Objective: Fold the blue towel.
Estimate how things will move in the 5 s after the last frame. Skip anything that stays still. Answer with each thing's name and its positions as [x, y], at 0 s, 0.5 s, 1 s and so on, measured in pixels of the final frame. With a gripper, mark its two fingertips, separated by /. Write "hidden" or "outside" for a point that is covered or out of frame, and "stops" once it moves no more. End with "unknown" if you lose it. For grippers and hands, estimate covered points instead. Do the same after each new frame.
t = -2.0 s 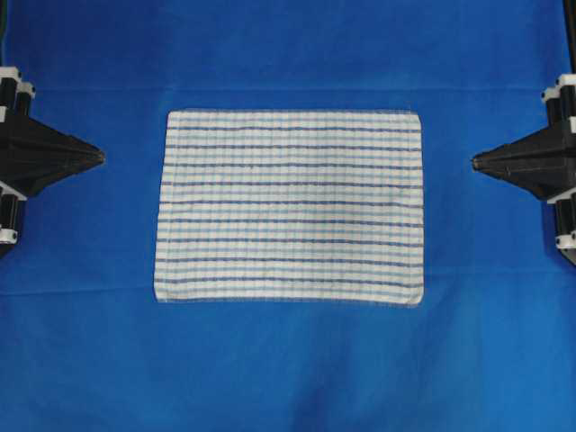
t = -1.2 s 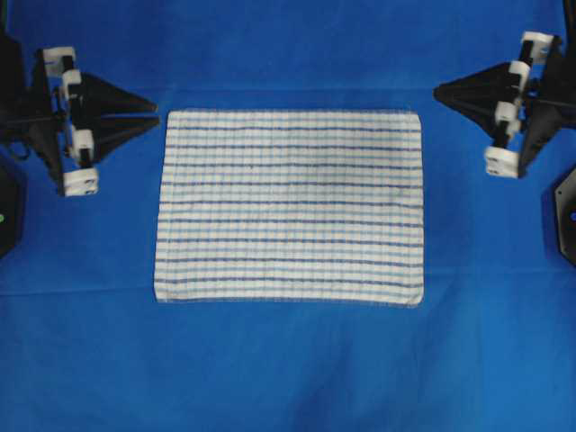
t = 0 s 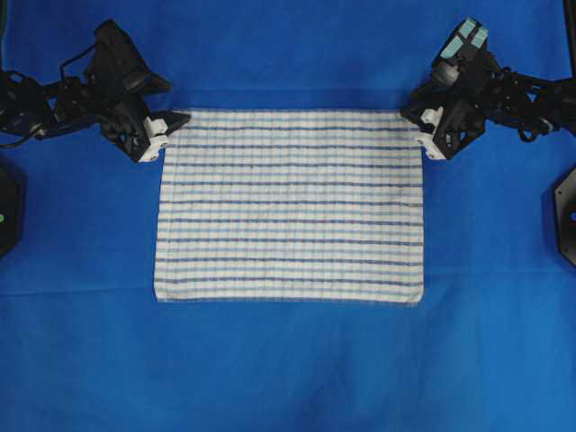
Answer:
blue-striped white towel: [290, 207] [290, 207] [290, 206] [290, 204] [290, 225] [290, 246] [289, 252] stops
robot's left gripper: [170, 91]/[188, 121] [183, 117]/[185, 121] [182, 112]/[184, 117] [182, 111]/[184, 116] [180, 167]/[181, 172] [173, 235]/[172, 241] [167, 262]/[166, 267] [168, 247]/[164, 283] [171, 198]/[172, 238] [172, 189]/[176, 227] [170, 191]/[175, 224]
robot's right gripper: [403, 121]/[422, 93] [404, 121]/[412, 108] [403, 109]/[411, 95] [403, 111]/[411, 97] [405, 162]/[410, 146] [411, 244]/[413, 227] [415, 273]/[415, 255] [410, 285]/[411, 247] [407, 241]/[418, 193] [408, 223]/[423, 178] [410, 223]/[424, 183]

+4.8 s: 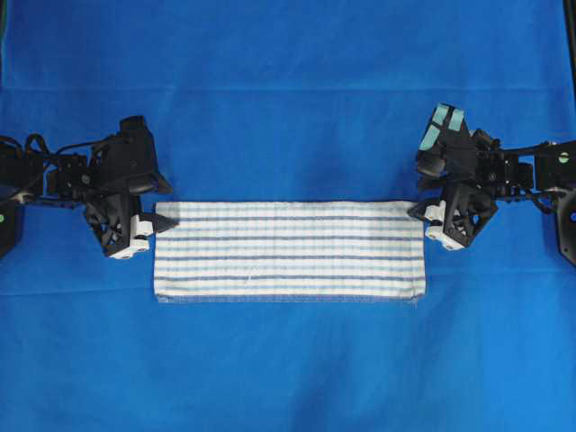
blue-striped white towel: [289, 252] [289, 252] [290, 231] [293, 200] [308, 182] [318, 165] [319, 160] [385, 157] [384, 169] [352, 181] [332, 186]
robot's left gripper: [171, 190]/[176, 226] [170, 209]/[171, 214] [173, 203]/[174, 209] [157, 188]/[157, 194] [175, 213]/[174, 219] [261, 261]/[260, 268] [310, 301]/[309, 308] [415, 295]/[415, 302] [392, 295]/[391, 301] [320, 299]/[320, 305] [314, 291]/[314, 307]
robot's right gripper: [409, 223]/[425, 180] [412, 224]/[416, 207] [407, 218]/[411, 200] [427, 195]/[431, 176] [419, 148]/[426, 130] [381, 67]/[392, 50] [337, 23]/[348, 6] [380, 22]/[391, 5] [374, 34]/[385, 18] [315, 50]/[324, 33] [310, 58]/[329, 26]

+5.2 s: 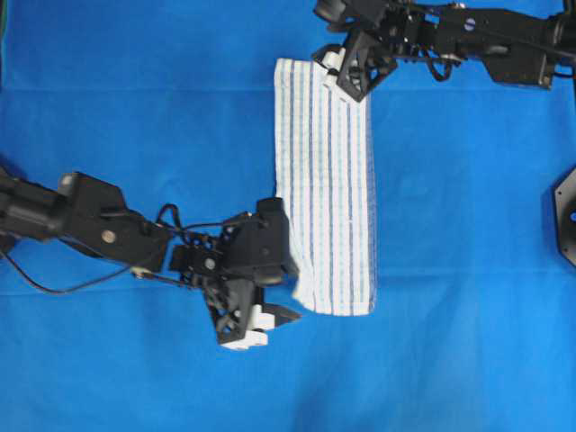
blue-striped white towel: [324, 188] [323, 189] [323, 189] [323, 189] [323, 189] [323, 189] [323, 188] [323, 183] [321, 173] [320, 157] [320, 176]
robot's left gripper: [300, 272]/[300, 319] [263, 223]/[259, 273] [196, 140]/[196, 193] [188, 141]/[188, 193] [218, 77]/[233, 138] [266, 39]/[291, 85] [283, 43]/[308, 83] [300, 66]/[302, 70] [294, 43]/[297, 47] [298, 29]/[300, 33] [294, 79]/[296, 84]
robot's right gripper: [310, 64]/[335, 20] [355, 97]/[376, 48] [423, 139]/[436, 83] [425, 146]/[436, 91] [409, 106]/[432, 52] [369, 74]/[396, 30] [353, 83]/[379, 45] [355, 80]/[363, 65] [355, 60]/[365, 46] [359, 44]/[369, 30] [365, 88]/[373, 71]

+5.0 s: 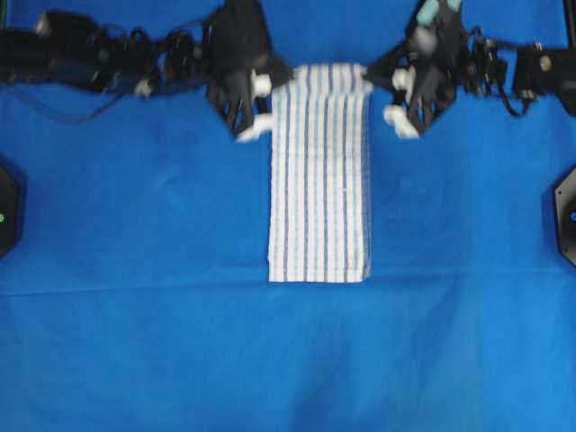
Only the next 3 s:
blue-striped white towel: [320, 175] [320, 201] [320, 216] stops
robot's left gripper: [295, 77]/[296, 81] [294, 177]/[294, 182] [287, 240]/[286, 245] [285, 241]/[284, 249] [280, 231]/[275, 264] [250, 220]/[244, 257] [161, 179]/[153, 224]
robot's right gripper: [365, 86]/[373, 69] [370, 181]/[375, 162] [370, 245]/[372, 226] [367, 250]/[369, 231] [358, 278]/[363, 226] [375, 268]/[377, 211] [465, 220]/[463, 151]

